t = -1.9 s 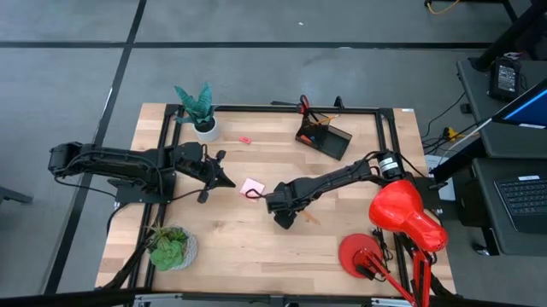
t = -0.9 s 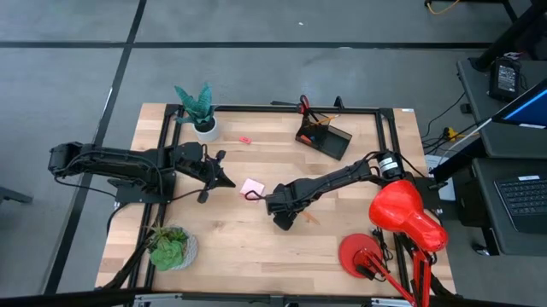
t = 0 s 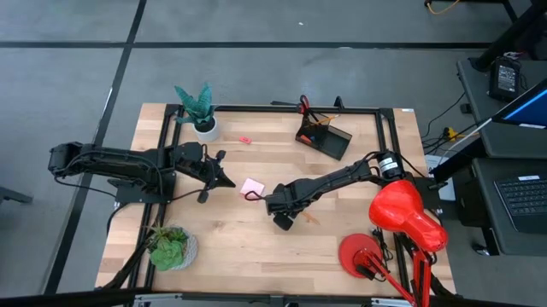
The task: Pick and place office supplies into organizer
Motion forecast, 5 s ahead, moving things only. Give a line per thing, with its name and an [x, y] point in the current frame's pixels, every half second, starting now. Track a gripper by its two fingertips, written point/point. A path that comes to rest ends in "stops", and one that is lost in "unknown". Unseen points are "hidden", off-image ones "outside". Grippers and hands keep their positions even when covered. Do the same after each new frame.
orange pencil: [304, 212] [304, 212] [304, 212] [304, 211] [303, 206] [299, 197] [303, 171] [298, 140] [307, 125] [314, 110] [315, 105]
robot's right gripper: [292, 209]/[295, 206] [293, 208]/[294, 207] [293, 208]/[294, 207] [293, 208]/[294, 206] [292, 203]/[293, 202] [289, 196]/[290, 194] [289, 167]/[290, 165] [295, 141]/[297, 140] [304, 124]/[305, 123] [312, 106]/[313, 105] [312, 101]/[313, 100]

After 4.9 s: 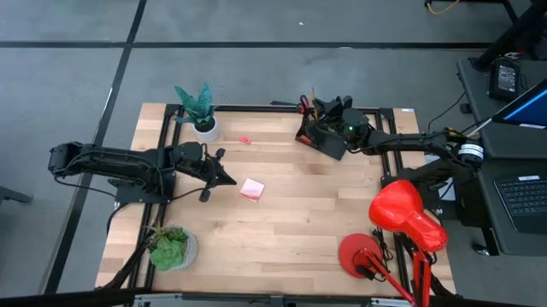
orange pencil: [315, 105] [311, 107] [311, 111] [310, 114] [310, 118] stops
robot's left gripper: [236, 184]/[236, 184] [236, 184]/[236, 184] [236, 184]/[236, 184] [236, 184]/[236, 184] [236, 184]/[236, 184] [242, 166]/[242, 166] [245, 157]/[245, 158] [251, 149]/[251, 149] [248, 139]/[248, 140] [249, 138]/[248, 143] [246, 137]/[244, 145]
robot's right gripper: [313, 101]/[314, 100] [307, 101]/[308, 100] [308, 105]/[309, 104] [311, 107]/[313, 106] [306, 109]/[312, 105] [304, 111]/[309, 106] [293, 140]/[293, 139] [291, 151]/[291, 151] [291, 153]/[292, 153] stops

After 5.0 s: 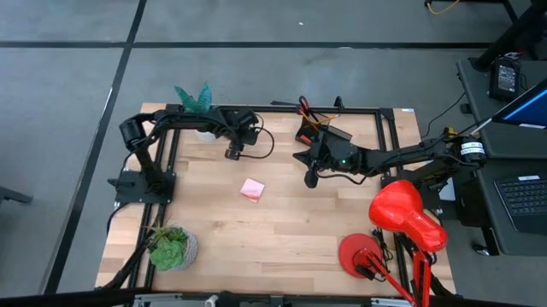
pink eraser: hidden [245, 140] [245, 140] [245, 140] [245, 140] [245, 140] [245, 138] [249, 141] [256, 145] [262, 152] [266, 160]
robot's left gripper: [246, 137]/[244, 145] [244, 136]/[242, 143] [243, 138]/[241, 144] [242, 139]/[242, 144] [242, 140]/[241, 143] [241, 141]/[241, 142] [241, 140]/[241, 140] [246, 143]/[246, 143] [254, 145]/[254, 145] [264, 157]/[264, 157] [267, 163]/[267, 164]
robot's right gripper: [293, 156]/[293, 155] [293, 156]/[293, 155] [293, 156]/[293, 155] [293, 156]/[293, 155] [293, 156]/[293, 155] [293, 156]/[293, 155] [293, 156]/[293, 155] [293, 157]/[294, 156] [293, 157]/[293, 156] [289, 170]/[290, 163] [277, 169]/[278, 158]

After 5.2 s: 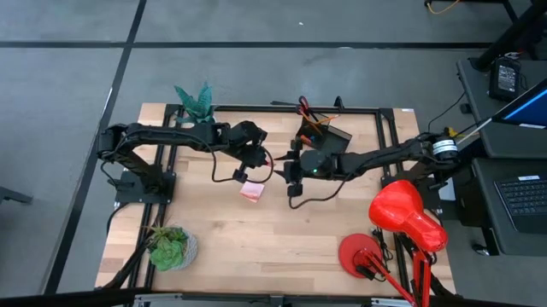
pink eraser: [268, 163] [269, 163] [271, 164] [273, 188] [273, 188] [273, 188] hidden [273, 188] hidden hidden hidden
robot's left gripper: [267, 164]/[267, 164] [267, 163]/[267, 164] [268, 164]/[268, 164] [264, 165]/[264, 165] [263, 173]/[263, 173] [252, 173]/[252, 173] [238, 175]/[238, 175] [234, 177]/[234, 177] stops
robot's right gripper: [274, 170]/[274, 159] [270, 172]/[270, 161] [271, 165]/[271, 162] [271, 166]/[271, 165] [275, 181]/[275, 180] [273, 190]/[274, 184] [261, 196]/[266, 185] [265, 190]/[273, 180] [270, 192]/[278, 183] [272, 192]/[278, 186] [275, 190]/[277, 188]

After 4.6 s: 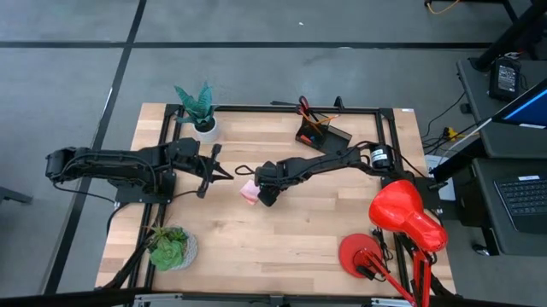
robot's left gripper: [234, 179]/[234, 179] [233, 179]/[233, 179] [233, 179]/[233, 179] [233, 179]/[233, 179] [233, 179]/[233, 179] [233, 179]/[233, 179] [233, 179]/[233, 179] [233, 179]/[233, 179] [233, 179]/[233, 179] [232, 184]/[232, 184] [234, 198]/[234, 198]
robot's right gripper: [273, 192]/[278, 186] [275, 190]/[277, 188] [276, 189]/[277, 186] [283, 166]/[285, 163] [301, 142]/[303, 140] [304, 136]/[306, 133] [305, 135]/[307, 133] [304, 136]/[306, 134] [288, 141]/[289, 139] [277, 168]/[278, 165] [259, 188]/[260, 185]

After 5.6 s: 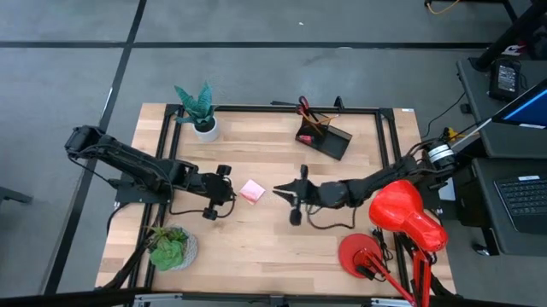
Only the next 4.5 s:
pink sticky note pad: [252, 192] [252, 192] [252, 192] [252, 192] [252, 192] [252, 191] [252, 188] [253, 185] [255, 182] [261, 180]
robot's left gripper: [236, 196]/[236, 199] [241, 190]/[239, 199] [244, 188]/[242, 196] [245, 190]/[242, 198] [245, 190]/[242, 199] [245, 191]/[242, 197] [244, 194]/[244, 194] [245, 192]/[245, 192] [247, 185]/[247, 185] [252, 183]/[252, 183]

